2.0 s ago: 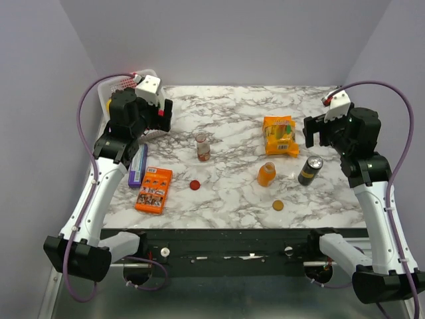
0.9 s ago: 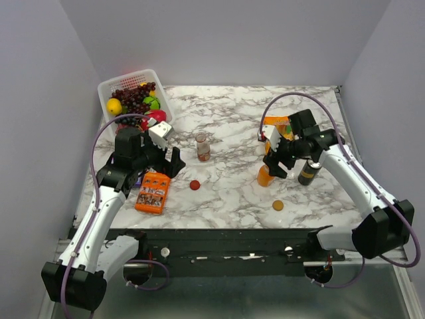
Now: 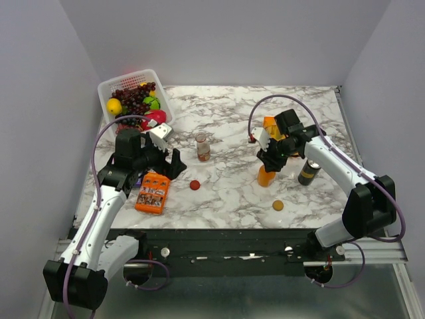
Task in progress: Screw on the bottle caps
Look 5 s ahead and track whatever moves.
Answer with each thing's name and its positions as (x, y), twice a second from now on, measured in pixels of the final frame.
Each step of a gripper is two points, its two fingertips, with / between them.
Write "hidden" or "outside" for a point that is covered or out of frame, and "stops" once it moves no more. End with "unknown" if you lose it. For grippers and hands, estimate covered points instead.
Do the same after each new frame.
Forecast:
orange juice bottle: (266, 175) (257, 162) (245, 168) (245, 168) (244, 168) (223, 177) (197, 160) (195, 158) (199, 163) (216, 180) (224, 187)
gold bottle cap: (278, 205) (278, 205) (278, 205) (278, 205) (278, 205) (278, 205) hidden hidden hidden (252, 180) (239, 182)
robot's left gripper: (170, 153)/(187, 165) (210, 168)/(219, 188) (235, 167)/(242, 188) (242, 162)/(249, 183) (243, 169)/(247, 183) (217, 176)/(222, 191) (192, 159)/(202, 171) (190, 158)/(200, 169) (192, 161)/(202, 172) (216, 181)/(220, 197) (227, 183)/(229, 200)
robot's right gripper: (266, 170)/(269, 162) (260, 158)/(262, 149) (252, 161)/(253, 152) (249, 163)/(250, 154) (249, 165)/(250, 153) (268, 200)/(267, 182) (279, 214)/(274, 198) (280, 213)/(276, 200) (280, 211)/(277, 201) (260, 174)/(258, 163) (242, 187)/(239, 176)

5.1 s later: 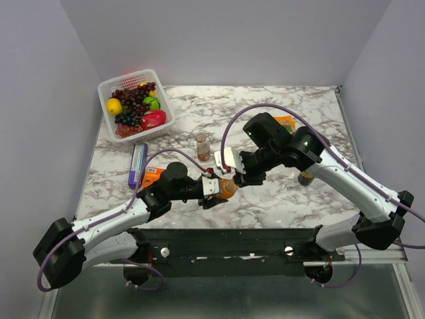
orange juice bottle: (224, 188) (224, 189) (223, 189) (223, 189) (222, 188) (220, 184) (217, 181) stops
robot's left gripper: (227, 183)/(229, 200) (227, 183)/(229, 200) (226, 184)/(228, 201) (226, 184)/(228, 201) (223, 182)/(227, 198) (216, 174)/(223, 190) (213, 174)/(221, 188) stops
robot's right gripper: (239, 185)/(236, 174) (235, 189)/(232, 178) (235, 188)/(231, 177) (233, 190)/(229, 178) (230, 187)/(228, 176) (224, 180)/(225, 169) (221, 176)/(224, 165) stops

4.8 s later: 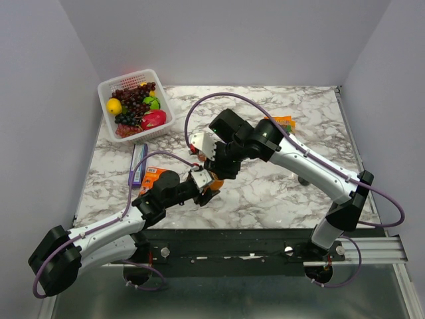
gold bottle cap: hidden hidden hidden hidden (224, 175) (223, 175) (223, 174) hidden hidden hidden (222, 165)
robot's left gripper: (213, 176)/(221, 190) (214, 177)/(221, 191) (215, 178)/(222, 192) (217, 176)/(224, 191) (220, 180)/(226, 195) (223, 179)/(228, 195) (223, 179)/(228, 195) (223, 176)/(229, 191) (220, 174)/(227, 188) stops
robot's right gripper: (220, 177)/(221, 166) (220, 178)/(221, 165) (220, 180)/(222, 163) (221, 184)/(222, 163) (231, 182)/(229, 156) (231, 186)/(224, 159) (231, 191)/(223, 164) (231, 193)/(222, 167) (230, 190)/(223, 164) (237, 193)/(231, 167) (236, 172)/(235, 145)

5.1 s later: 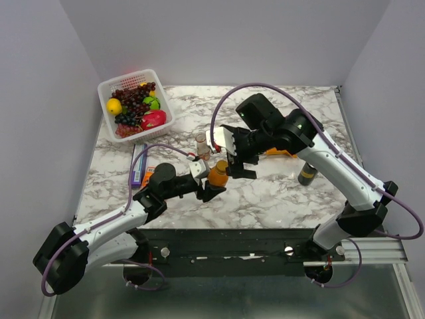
orange juice bottle: (218, 174) (217, 174) (215, 172) (212, 163) (215, 172) (215, 175) (214, 176) (214, 174) (210, 166) (208, 160) (213, 165)
gold bottle cap: (222, 165) hidden hidden (214, 153) hidden hidden hidden hidden hidden hidden hidden
robot's left gripper: (220, 173)/(226, 188) (223, 172)/(228, 187) (220, 170)/(226, 184) (214, 165)/(221, 177) (214, 169)/(219, 185) (215, 169)/(218, 186) (215, 171)/(218, 188) (215, 170)/(218, 187) (204, 159)/(212, 174) (205, 157)/(214, 170) (214, 162)/(221, 177)
robot's right gripper: (233, 177)/(229, 149) (226, 186)/(219, 159) (229, 187)/(222, 161) (247, 193)/(241, 166) (235, 182)/(226, 154) (232, 182)/(221, 160) (229, 180)/(220, 161) (225, 176)/(219, 165) (215, 164)/(217, 155) (213, 163)/(217, 149) (214, 160)/(217, 145)

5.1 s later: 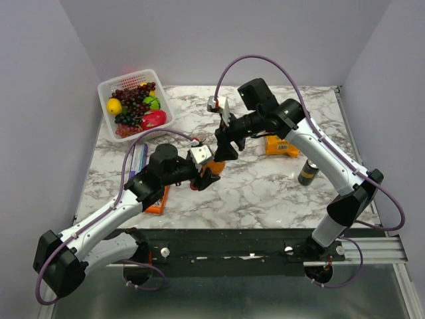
orange juice bottle: (214, 166) (216, 165) (252, 155) (255, 151) stops
clear bottle with red label: (203, 148) (203, 148) (203, 148) (203, 148) (203, 148) (203, 148) (203, 148) (201, 147) (197, 146) (195, 154) (194, 156)
robot's left gripper: (213, 162)/(221, 177) (211, 159)/(222, 178) (187, 158)/(200, 176) (166, 158)/(182, 172) (158, 155)/(176, 168) (156, 156)/(174, 167) (152, 155)/(171, 165) (152, 155)/(171, 164) (179, 159)/(193, 175) (188, 159)/(199, 175) (194, 161)/(202, 175)
robot's right gripper: (214, 159)/(217, 146) (218, 158)/(219, 149) (250, 150)/(251, 142) (249, 146)/(251, 138) (250, 147)/(253, 140) (236, 134)/(240, 120) (200, 145)/(203, 127) (198, 141)/(200, 132) (196, 137)/(197, 129) (193, 148)/(193, 140) (192, 152)/(191, 144)

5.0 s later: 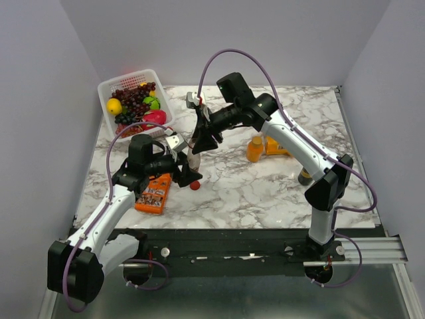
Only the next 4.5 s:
clear bottle with red label: (194, 156) (184, 154) (146, 139) (139, 142) (139, 143) (140, 144) (155, 150) (193, 164) (209, 184) (212, 188)
red bottle cap: (195, 185) (195, 185) (195, 185) (195, 185) hidden hidden hidden (224, 171) (231, 173) (217, 181)
robot's left gripper: (194, 161)/(202, 175) (189, 163)/(197, 175) (147, 147)/(161, 151) (146, 153)/(160, 155) (146, 154)/(160, 157) (147, 156)/(160, 158) (149, 156)/(162, 159) (195, 166)/(202, 179) (217, 184)/(219, 200) (218, 184)/(220, 201)
robot's right gripper: (192, 152)/(191, 144) (200, 144)/(200, 129) (206, 175)/(202, 160) (197, 186)/(193, 170) (195, 191)/(191, 177) (195, 191)/(192, 178) (196, 190)/(193, 182) (228, 174)/(225, 163) (234, 179)/(231, 167) (222, 185)/(218, 174)

